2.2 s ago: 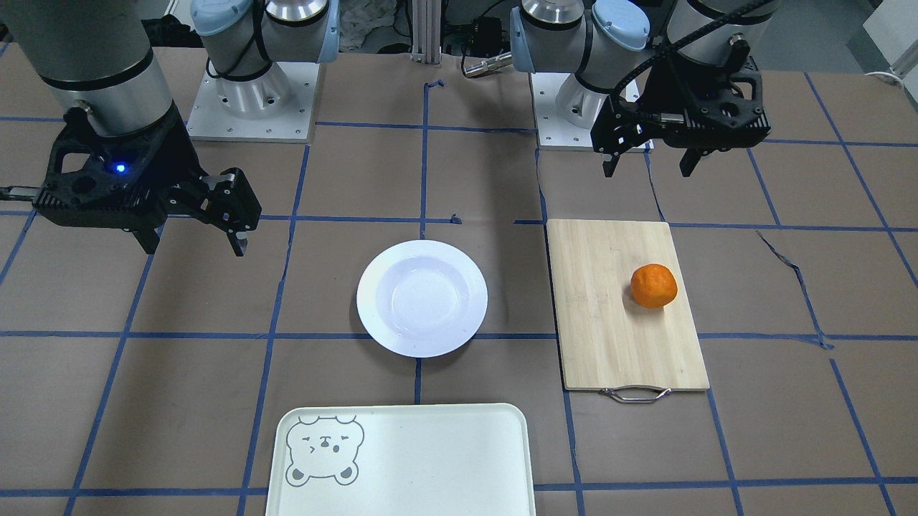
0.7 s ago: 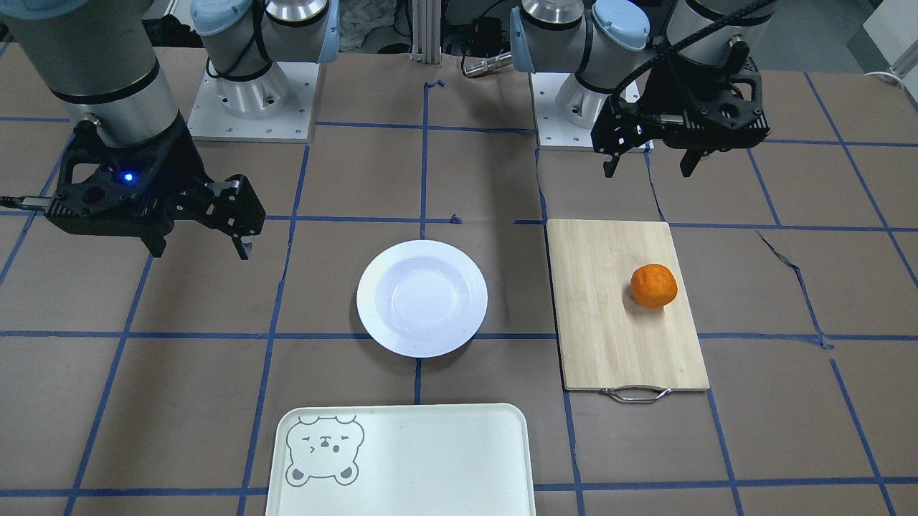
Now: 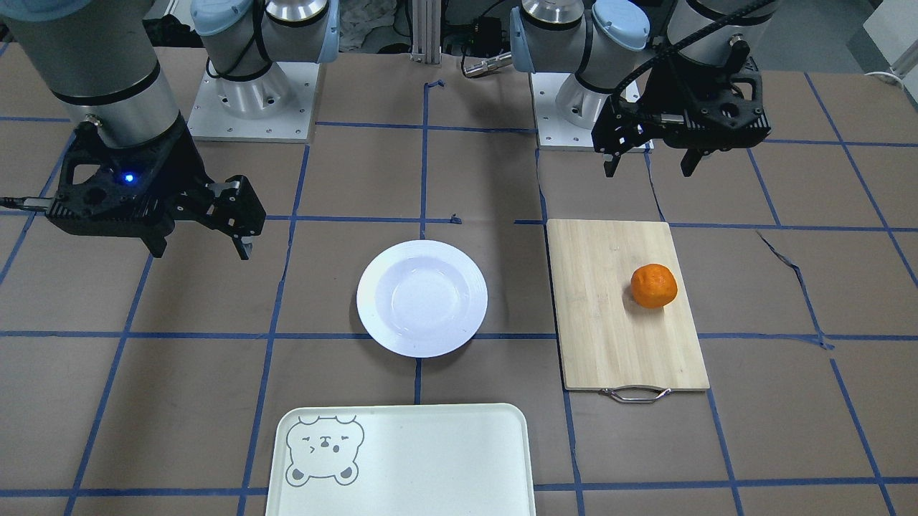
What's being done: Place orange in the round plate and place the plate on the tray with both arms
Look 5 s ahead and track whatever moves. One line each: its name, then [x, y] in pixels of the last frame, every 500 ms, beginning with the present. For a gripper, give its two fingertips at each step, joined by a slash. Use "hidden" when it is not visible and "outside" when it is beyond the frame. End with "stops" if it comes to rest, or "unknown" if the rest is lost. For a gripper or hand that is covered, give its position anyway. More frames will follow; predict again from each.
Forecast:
orange: [654, 285] [654, 285] [654, 285] [654, 285] [654, 285] [655, 287] [655, 290] [653, 295] [625, 316] [561, 323] [474, 309]
robot's left gripper: [680, 172]/[611, 173] [682, 174]/[613, 175] [703, 190]/[638, 195] [722, 232]/[667, 240] [695, 263]/[646, 266] [685, 279]/[638, 280] [668, 285]/[625, 286] [665, 293]/[631, 293] [667, 315]/[630, 318] [572, 325]/[534, 332] [478, 303]/[441, 309]

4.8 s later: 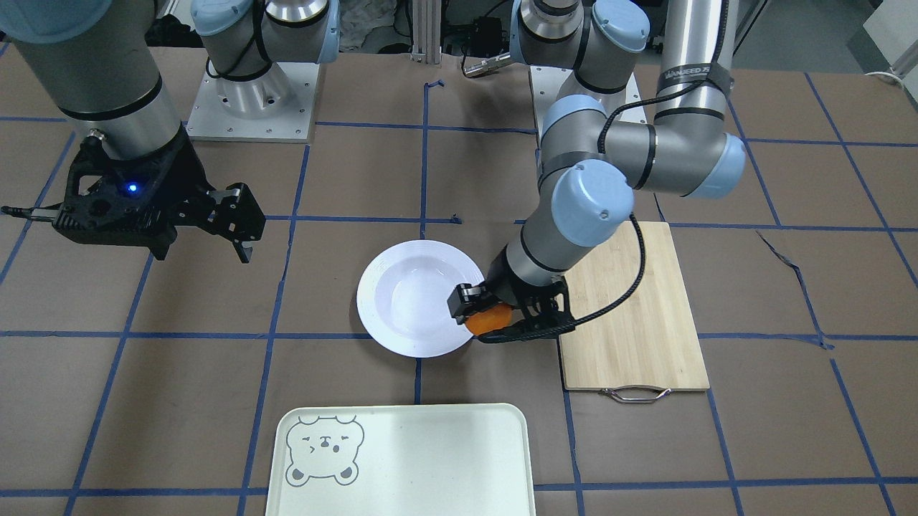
orange: [489, 315] [446, 297] [427, 312] [428, 314] [432, 313] [420, 314] [418, 313] [415, 313] [415, 312] [415, 312] [425, 314]
robot's left gripper: [502, 312]/[464, 319] [457, 292]/[421, 299] [449, 292]/[406, 302] [487, 307]/[436, 316] [603, 310]/[545, 321] [674, 280]/[616, 298] [705, 258]/[644, 279] [700, 259]/[639, 280] [694, 260]/[633, 280] [683, 261]/[619, 273] [667, 234]/[602, 239]
robot's right gripper: [246, 257]/[171, 254] [245, 257]/[169, 254] [241, 258]/[165, 255] [248, 262]/[175, 260] [291, 290]/[227, 293] [342, 301]/[293, 306] [372, 290]/[331, 296] [386, 284]/[349, 289] [398, 283]/[361, 287] [404, 286]/[370, 289] [399, 291]/[382, 293]

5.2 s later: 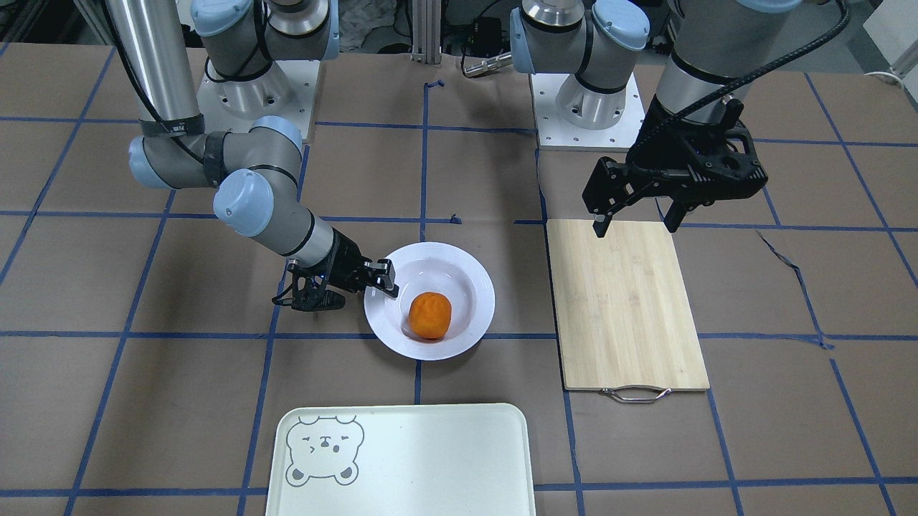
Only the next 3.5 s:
orange: [430, 315] [433, 344] [435, 373] [437, 402] [416, 480] [409, 515] stops
round white plate: [430, 301] [430, 328] [429, 355] [429, 382] [410, 454] [402, 489] stops
robot's right gripper: [397, 292]/[385, 293] [397, 300]/[395, 300] [394, 317]/[391, 317] [390, 393]/[387, 392] [374, 465]/[371, 463] [358, 478]/[348, 473] [330, 478]/[281, 460] [277, 348]/[202, 338]

